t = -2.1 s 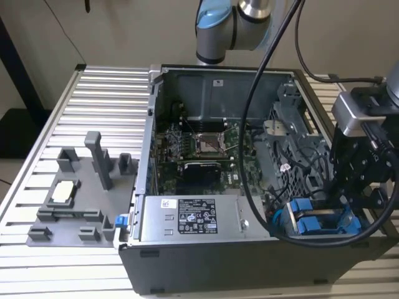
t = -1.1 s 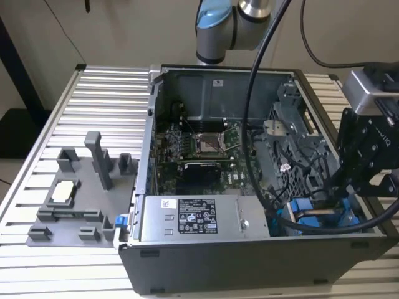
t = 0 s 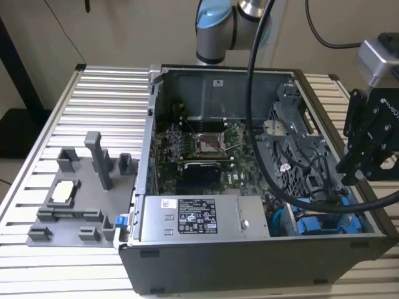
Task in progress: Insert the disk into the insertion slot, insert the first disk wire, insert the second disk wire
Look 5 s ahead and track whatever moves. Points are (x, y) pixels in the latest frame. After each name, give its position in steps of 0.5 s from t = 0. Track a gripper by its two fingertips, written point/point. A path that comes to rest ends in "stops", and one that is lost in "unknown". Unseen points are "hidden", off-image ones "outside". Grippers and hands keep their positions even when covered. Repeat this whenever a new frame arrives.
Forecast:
gripper: (337, 171)/(340, 179) (332, 169)/(336, 177) (323, 166)/(327, 174) (316, 163)/(319, 170) (312, 161)/(315, 168) (308, 160)/(311, 167) (303, 159)/(306, 166) (303, 159)/(306, 166) (304, 160)/(307, 167) (303, 161)/(306, 169) (302, 163)/(305, 171)

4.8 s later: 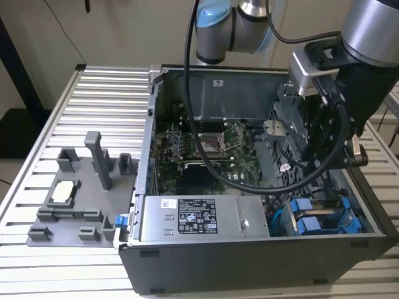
gripper: (303, 162)/(306, 170) (302, 164)/(305, 172) (301, 165)/(304, 173) (300, 166)/(303, 173) (298, 167)/(302, 174) (298, 169)/(300, 172) stops

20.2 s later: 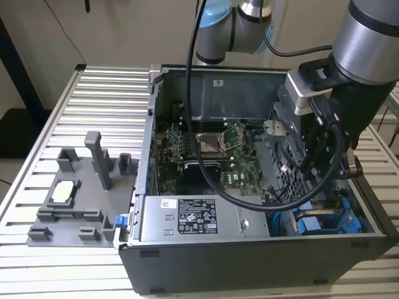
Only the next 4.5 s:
black disk cable with connector: (291, 162) (294, 163) (298, 165) (301, 168) (303, 169) (304, 171) stops
gripper: (302, 172)/(304, 176) (308, 173)/(310, 177) (310, 179)/(312, 182) (315, 183)/(316, 185) (318, 185)/(320, 187) (319, 186)/(320, 188) stops

